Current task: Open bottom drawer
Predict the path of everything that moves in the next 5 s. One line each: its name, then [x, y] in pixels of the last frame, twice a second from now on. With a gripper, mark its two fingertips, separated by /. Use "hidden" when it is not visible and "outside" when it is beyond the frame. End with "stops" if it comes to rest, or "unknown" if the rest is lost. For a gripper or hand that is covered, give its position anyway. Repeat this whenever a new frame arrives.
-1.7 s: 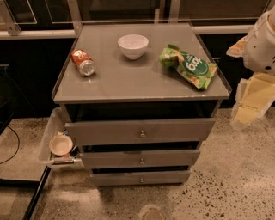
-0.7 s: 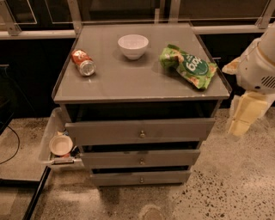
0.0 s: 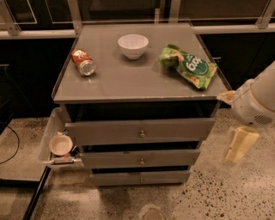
robot gripper: [217, 98]/[229, 164] [213, 108]/[227, 172] [206, 121]/[221, 183] [198, 135]/[212, 195] [190, 150]/[203, 207] [188, 153]/[200, 209] [185, 157]/[197, 211] [180, 164]/[193, 214] [179, 168]/[191, 212] [178, 169]/[190, 213] [176, 170]/[188, 212]

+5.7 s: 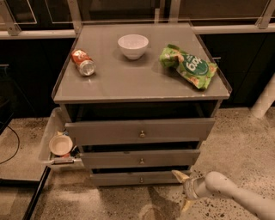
robot gripper: [172, 171]/[183, 211] [171, 171]/[181, 211] [168, 171]/[177, 209] [168, 169]/[176, 206] [168, 167]/[174, 203] [169, 167]/[173, 201] [169, 167]/[171, 199] [168, 167]/[169, 198] [168, 167]/[168, 198] [166, 167]/[165, 191] [165, 170]/[164, 186]

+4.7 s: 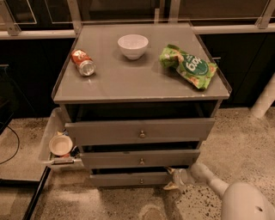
gray wooden drawer with knob: [140, 177] [140, 179] [140, 179] [140, 180] [140, 180] [141, 182] [141, 184] [141, 188] stops
robot gripper: [165, 168]/[164, 188] [164, 171]/[164, 184] [164, 173]/[164, 183] [163, 173]/[163, 184] [165, 173]/[167, 194] [167, 174]/[170, 201] [168, 181]/[168, 195] [169, 188]/[169, 199] [170, 190]/[170, 201] [170, 189]/[172, 206] [172, 186]/[177, 218]

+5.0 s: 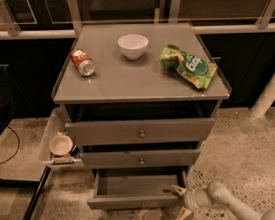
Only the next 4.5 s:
robot gripper: [172, 186]/[177, 218] [169, 192]/[172, 212] [169, 196]/[171, 207] [170, 199]/[172, 207] [171, 201]/[173, 208] [171, 201]/[173, 211] [171, 201]/[175, 218] [174, 194]/[182, 218] [178, 187]/[189, 218] [180, 183]/[194, 218]

